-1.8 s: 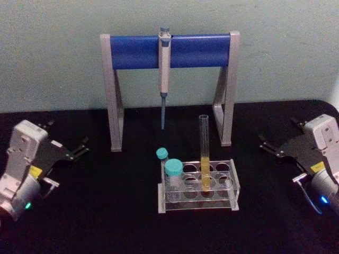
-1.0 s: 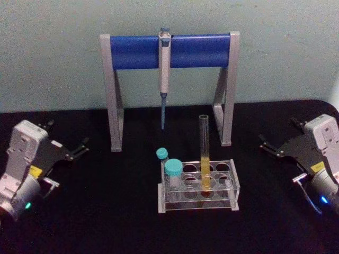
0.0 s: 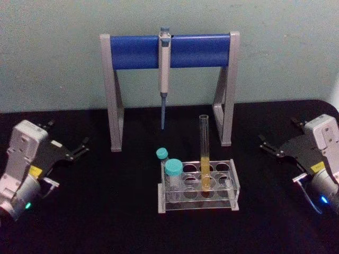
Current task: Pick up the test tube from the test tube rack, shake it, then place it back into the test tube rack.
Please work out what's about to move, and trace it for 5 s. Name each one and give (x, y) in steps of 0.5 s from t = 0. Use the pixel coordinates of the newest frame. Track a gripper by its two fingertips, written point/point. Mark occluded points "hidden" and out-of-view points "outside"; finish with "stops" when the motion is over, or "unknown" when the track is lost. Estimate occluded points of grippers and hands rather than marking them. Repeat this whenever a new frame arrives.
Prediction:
robot's right gripper: (263, 136)/(293, 119) (263, 135)/(293, 119) (249, 139)/(279, 123) (223, 151)/(249, 134) (200, 149)/(224, 133) (188, 147)/(212, 131) (187, 148)/(211, 131) (190, 145)/(208, 132) (196, 141)/(203, 136) (197, 141)/(203, 137) (199, 137)/(205, 133)

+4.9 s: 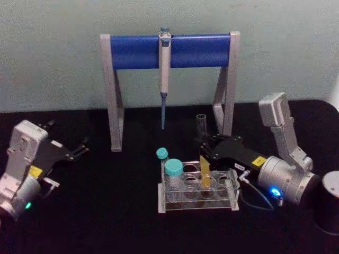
glass test tube with yellow liquid: (204, 155) (206, 140) (209, 126) (213, 116) (218, 123) (204, 130) (205, 117) (216, 116) (218, 132) (217, 127) (216, 122)
robot's right gripper: (198, 138)/(204, 134) (202, 128)/(208, 124) (206, 106)/(212, 102) (209, 102)/(216, 97) (219, 112)/(225, 107) (198, 119)/(204, 114) (203, 103)/(210, 99) (213, 103)/(220, 99) (216, 118)/(222, 114) (194, 121)/(200, 116) (201, 105)/(207, 101)

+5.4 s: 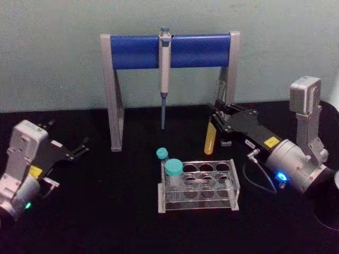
glass test tube with yellow liquid: (215, 118) (219, 119) (225, 127) (211, 134) (202, 122) (212, 115) (214, 116) (214, 121) (214, 130) (215, 135) (213, 134)
robot's right gripper: (212, 104)/(218, 101) (217, 104)/(223, 101) (225, 114)/(231, 110) (206, 123)/(212, 118) (198, 107)/(204, 103) (210, 103)/(216, 99) (211, 103)/(217, 99) (209, 103)/(215, 99) (210, 118)/(217, 114) (211, 123)/(217, 118) (209, 121)/(215, 117)

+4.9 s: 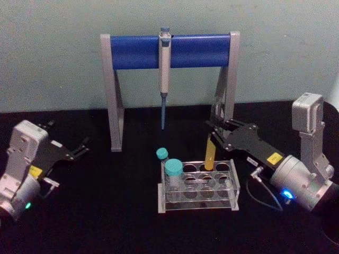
glass test tube with yellow liquid: (213, 133) (211, 137) (210, 143) (209, 150) (209, 157) (208, 158) (205, 157) stops
robot's right gripper: (210, 121)/(216, 117) (208, 124)/(213, 120) (206, 132)/(212, 128) (206, 139)/(212, 135) (206, 143)/(211, 139) (205, 144)/(211, 141) (203, 145)/(212, 139) (196, 149)/(217, 135) (195, 151)/(220, 134) (228, 147)/(256, 134) (254, 155)/(284, 147)

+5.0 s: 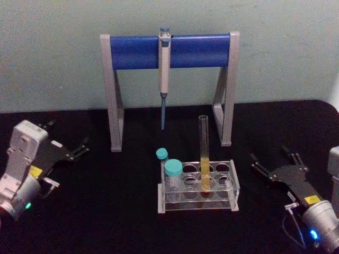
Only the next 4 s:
robot's right gripper: (254, 155)/(284, 147) (251, 166)/(280, 159) stops

